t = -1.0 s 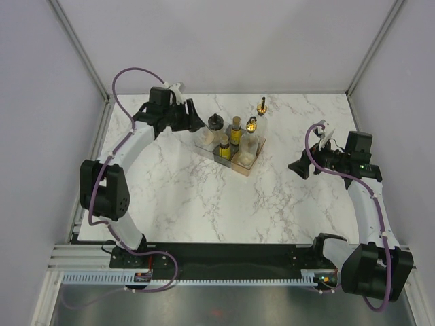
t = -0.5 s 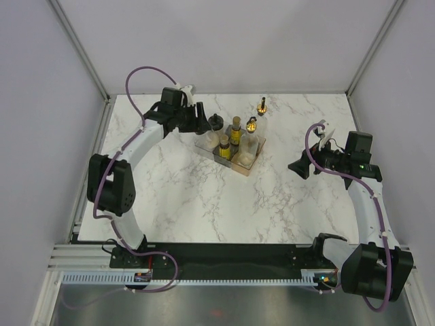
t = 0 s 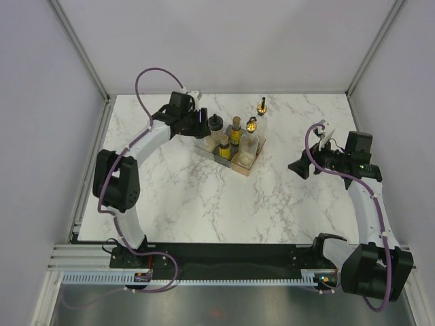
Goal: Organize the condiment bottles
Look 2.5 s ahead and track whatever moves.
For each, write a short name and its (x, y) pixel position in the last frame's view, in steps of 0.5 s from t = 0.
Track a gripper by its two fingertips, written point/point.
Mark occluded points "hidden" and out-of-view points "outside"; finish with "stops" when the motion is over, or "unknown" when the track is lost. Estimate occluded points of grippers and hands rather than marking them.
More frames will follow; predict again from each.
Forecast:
robot's left gripper: (196, 132)/(209, 133) (196, 133)/(212, 134) (189, 124)/(210, 128) (155, 141)/(179, 144) (129, 162)/(155, 161) (129, 161)/(155, 161)
robot's right gripper: (289, 166)/(302, 154) (289, 166)/(302, 154) (289, 166)/(303, 154) (300, 153)/(321, 142) (320, 137)/(346, 135) (341, 135)/(368, 144)

